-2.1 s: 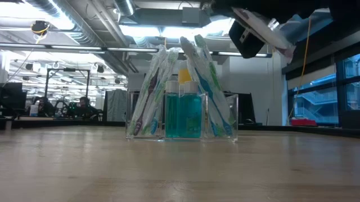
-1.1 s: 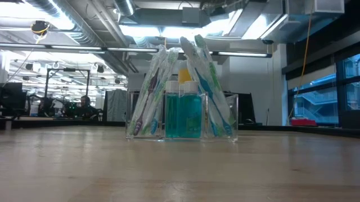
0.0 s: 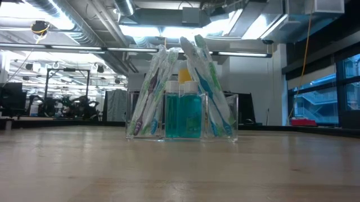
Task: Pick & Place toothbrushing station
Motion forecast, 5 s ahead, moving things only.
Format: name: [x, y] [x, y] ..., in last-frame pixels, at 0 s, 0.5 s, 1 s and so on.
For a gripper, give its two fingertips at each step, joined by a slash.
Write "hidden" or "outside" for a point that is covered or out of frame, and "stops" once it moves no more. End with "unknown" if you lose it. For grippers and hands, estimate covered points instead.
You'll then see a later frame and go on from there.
wrapped purple and white toothbrush: hidden hidden hidden hidden hidden hidden [141, 3] [140, 9] [141, 27] [143, 48] [142, 64]
robot's left gripper: outside outside outside outside outside outside outside outside [144, 2]/[144, 1] [151, 30]/[151, 30] [153, 44]/[153, 43]

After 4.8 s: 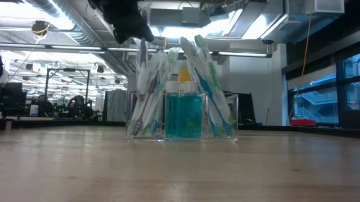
wrapped purple and white toothbrush: [143, 55] [140, 77] [139, 80] [141, 85] [142, 87] [140, 87] stops
robot's left gripper: [153, 40]/[153, 39] [153, 60]/[153, 59] [152, 64]/[152, 63] [156, 63]/[155, 59] [160, 57]/[162, 45] [146, 10]/outside outside outside [81, 7]/[81, 7] [78, 35]/[78, 35] [66, 40]/[66, 39]
robot's right gripper: outside outside outside outside outside outside outside outside [314, 4]/[314, 4] [312, 16]/[312, 16] [314, 26]/[313, 27]

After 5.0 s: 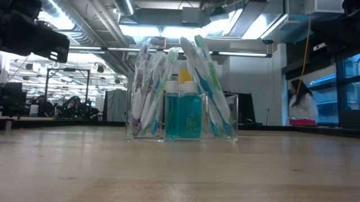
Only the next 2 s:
robot's left gripper: [66, 40]/[66, 39] [84, 46]/[84, 46] stops
robot's right gripper: [314, 26]/[313, 27] [308, 30]/[305, 31] stops

